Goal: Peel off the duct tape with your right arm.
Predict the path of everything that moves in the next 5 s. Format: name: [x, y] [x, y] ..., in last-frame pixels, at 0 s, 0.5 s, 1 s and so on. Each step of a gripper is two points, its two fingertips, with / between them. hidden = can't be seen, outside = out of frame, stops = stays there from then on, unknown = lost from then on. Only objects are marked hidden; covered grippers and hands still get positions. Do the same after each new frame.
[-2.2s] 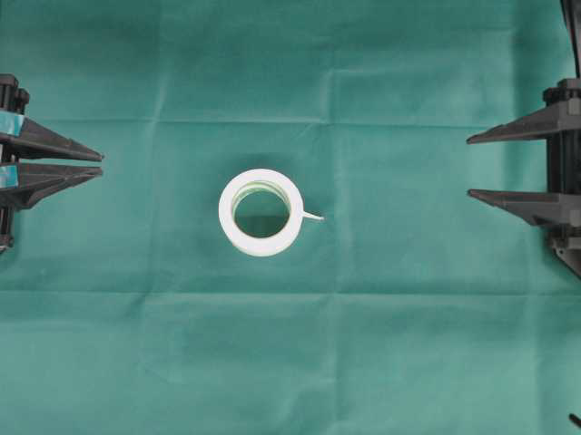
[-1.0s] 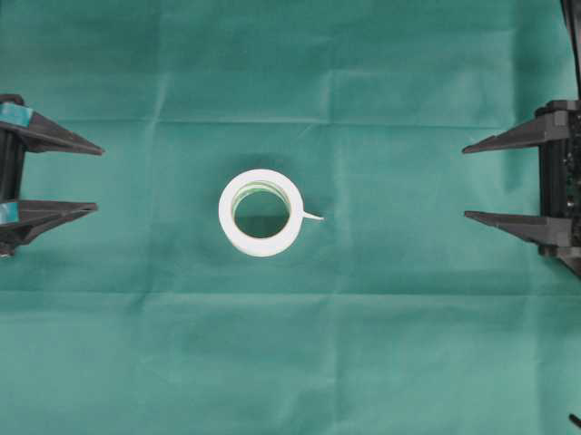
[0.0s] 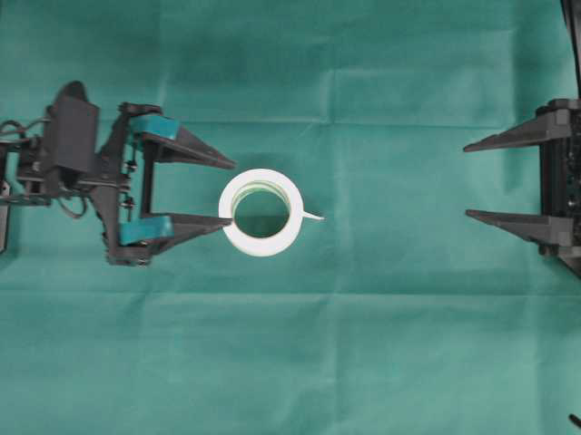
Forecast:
white duct tape roll: [261, 212] [261, 212] [261, 212] [261, 212] [261, 212] [261, 212] [261, 212] [260, 210] [266, 203] [279, 192] [282, 188]
robot's left gripper: [233, 162]/[229, 230] [255, 175]/[251, 243] [256, 204]/[251, 268] [269, 215]/[264, 276] [272, 223]/[268, 280] [270, 220]/[268, 274] [272, 229]/[271, 267] [270, 242]/[269, 253] [278, 234]/[277, 247] [290, 226]/[289, 240] [291, 223]/[289, 238]
robot's right gripper: [472, 222]/[465, 149] [472, 223]/[465, 150] [471, 223]/[465, 151] [471, 224]/[465, 152] [471, 225]/[464, 154] [472, 226]/[465, 156] [472, 227]/[465, 157] [472, 227]/[465, 157] [473, 226]/[466, 157] [473, 224]/[466, 153] [446, 228]/[438, 159]

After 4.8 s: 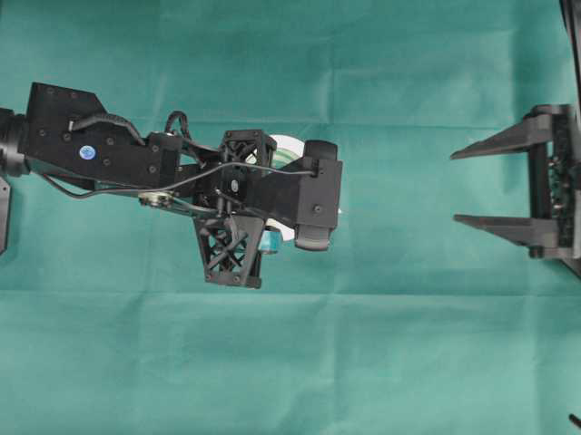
white duct tape roll: [282, 188] [282, 188] [282, 188] [281, 192] [279, 197] [279, 197] [279, 197] [279, 197] [278, 197] [272, 203] [272, 225]
robot's left gripper: [291, 223]/[289, 238] [290, 223]/[289, 237] [291, 223]/[289, 237] [290, 228]/[288, 242] [290, 231]/[288, 246] [289, 231]/[287, 246] [289, 233]/[287, 247] [289, 233]/[287, 247] [289, 234]/[287, 249] [283, 244]/[280, 259] [281, 269]/[277, 284]
robot's right gripper: [461, 225]/[454, 156] [400, 235]/[394, 168] [346, 241]/[340, 176] [335, 236]/[330, 173] [327, 212]/[326, 197] [329, 211]/[329, 202] [333, 203]/[333, 203] [332, 201]/[332, 201] [332, 200]/[332, 200] [330, 186]/[330, 186] [330, 171]/[330, 171]

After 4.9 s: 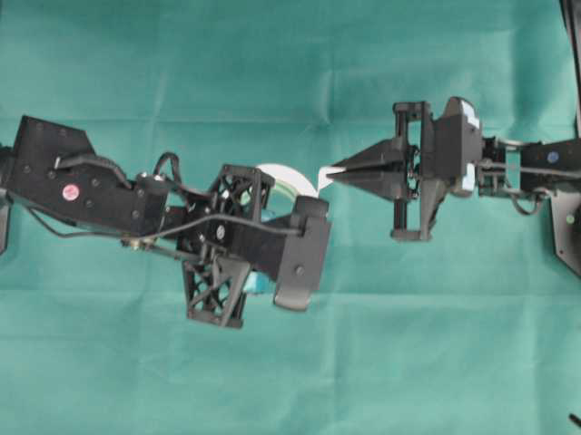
white duct tape roll: [271, 218] [272, 256] [274, 286] [276, 308] [278, 329] [276, 343] [264, 338] [252, 325] [247, 320] [246, 294] [246, 207]
robot's left gripper: [281, 258]/[278, 273] [280, 301]/[275, 316] [271, 337]/[263, 352] [256, 359]/[245, 372] [249, 376]/[237, 388] [242, 388]/[230, 399] [230, 384]/[218, 394] [223, 364]/[212, 375] [220, 351]/[210, 362] [227, 332]/[217, 343] [234, 252]/[226, 265]
robot's right gripper: [330, 175]/[330, 175] [330, 161]/[330, 161] [323, 155]/[323, 155] [320, 152]/[320, 152] [321, 139]/[321, 139] [315, 138]/[315, 138] [316, 138]/[316, 138] [318, 137]/[318, 137] [321, 145]/[328, 111] [323, 159]/[333, 109] [325, 169]/[334, 119]

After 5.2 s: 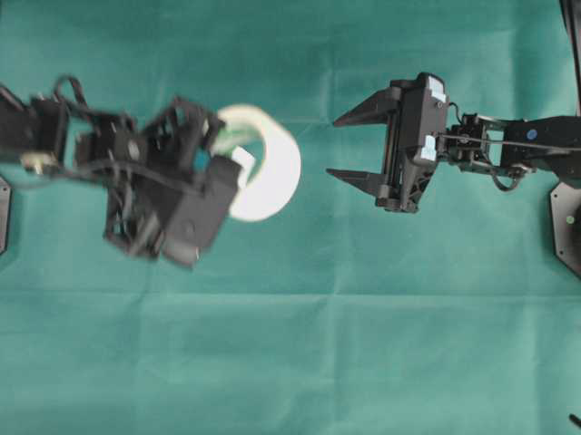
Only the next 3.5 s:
white duct tape roll: [244, 163] [223, 39] [241, 74] [249, 121] [253, 171] [260, 199] [271, 211] [267, 212]
robot's left gripper: [234, 205]/[227, 218] [220, 82]/[216, 97] [230, 102]/[226, 116] [256, 176]/[251, 189] [255, 217]/[250, 230] [259, 229]/[255, 240] [271, 241]/[267, 253] [265, 242]/[262, 256]
robot's right gripper: [326, 173]/[334, 123] [329, 180]/[336, 130] [329, 182]/[336, 132] stops

